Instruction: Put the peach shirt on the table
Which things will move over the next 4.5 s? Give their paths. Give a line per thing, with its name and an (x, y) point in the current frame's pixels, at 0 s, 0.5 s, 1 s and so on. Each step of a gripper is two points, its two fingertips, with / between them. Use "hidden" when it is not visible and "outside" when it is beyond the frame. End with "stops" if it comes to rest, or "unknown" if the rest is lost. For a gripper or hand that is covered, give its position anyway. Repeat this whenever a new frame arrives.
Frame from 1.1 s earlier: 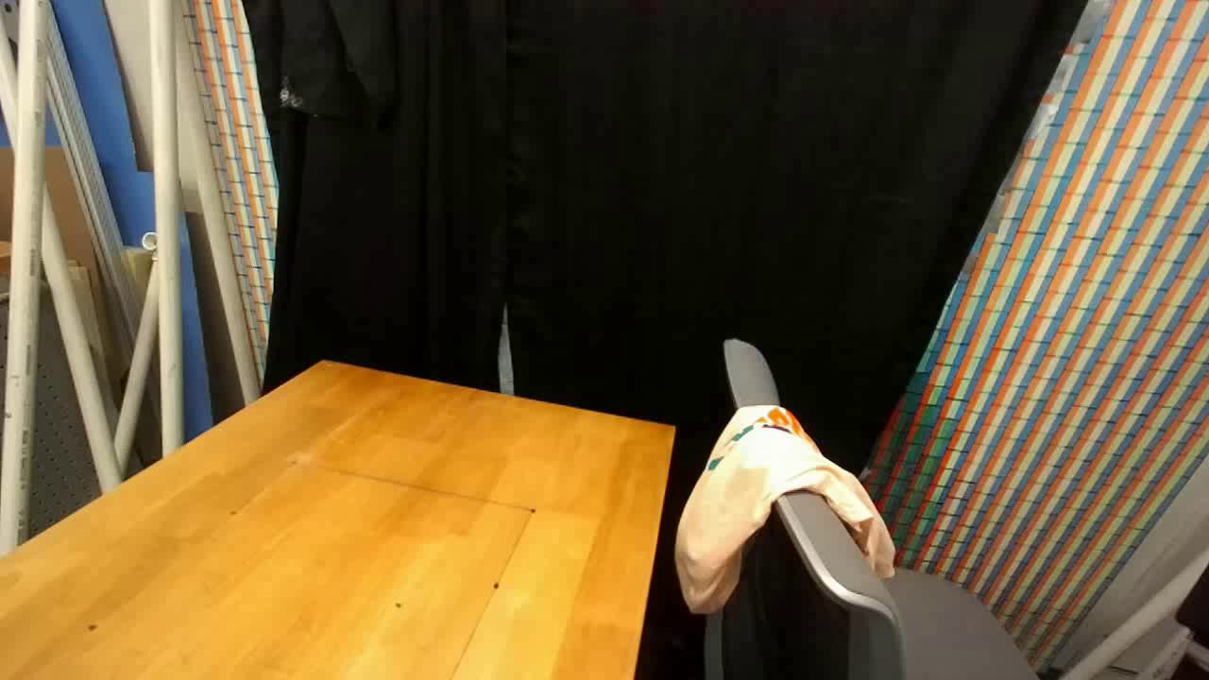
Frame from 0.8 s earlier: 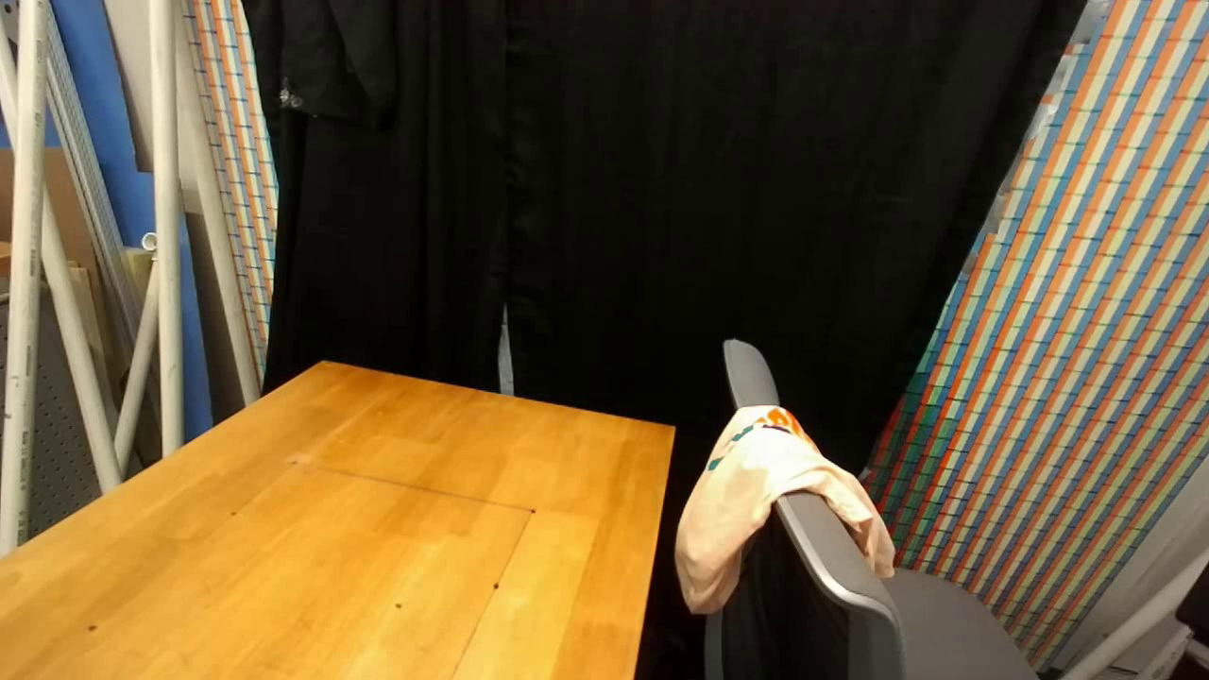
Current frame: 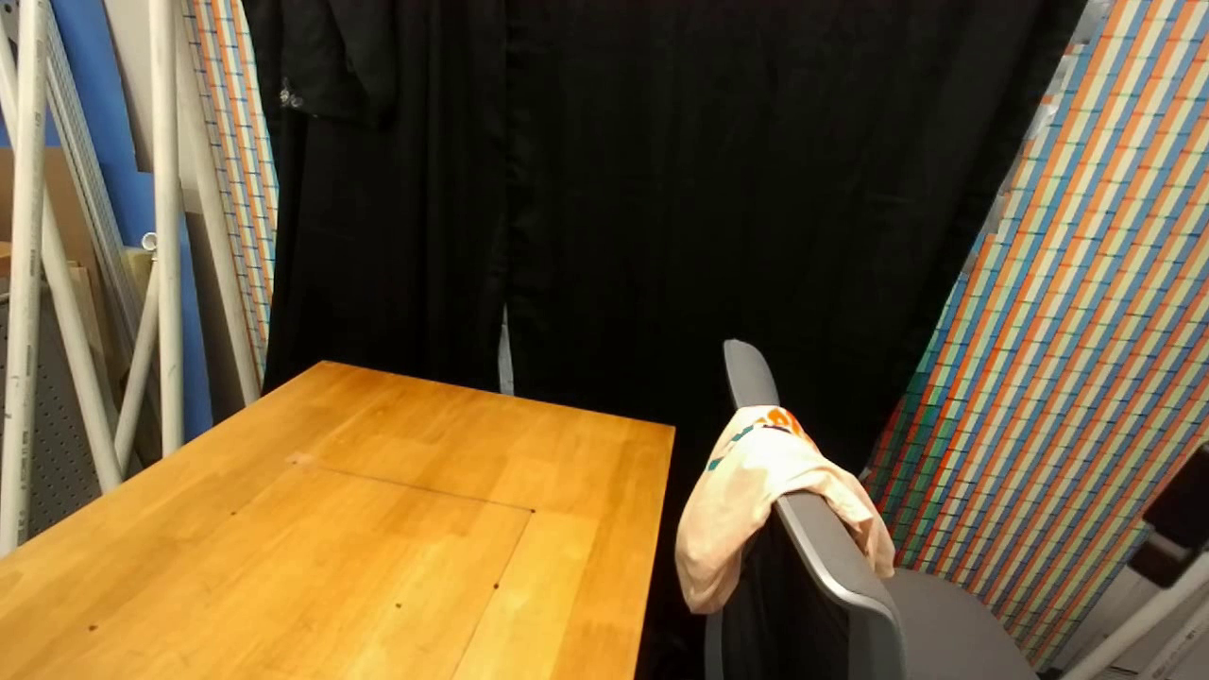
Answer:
peach shirt: (771, 499) (771, 499) (771, 499) (771, 499) (767, 502) (769, 502) (776, 472) (771, 452) (720, 540) (669, 628)
gripper: outside/(1149, 576) (1109, 350)/(1092, 389) (892, 347)/(896, 389) (805, 417)/(804, 457) (795, 455)/(792, 492) (792, 468)/(790, 480) (793, 400)/(794, 403) (809, 293)/(816, 299) (640, 377)/(649, 385) (602, 489)/(631, 505)

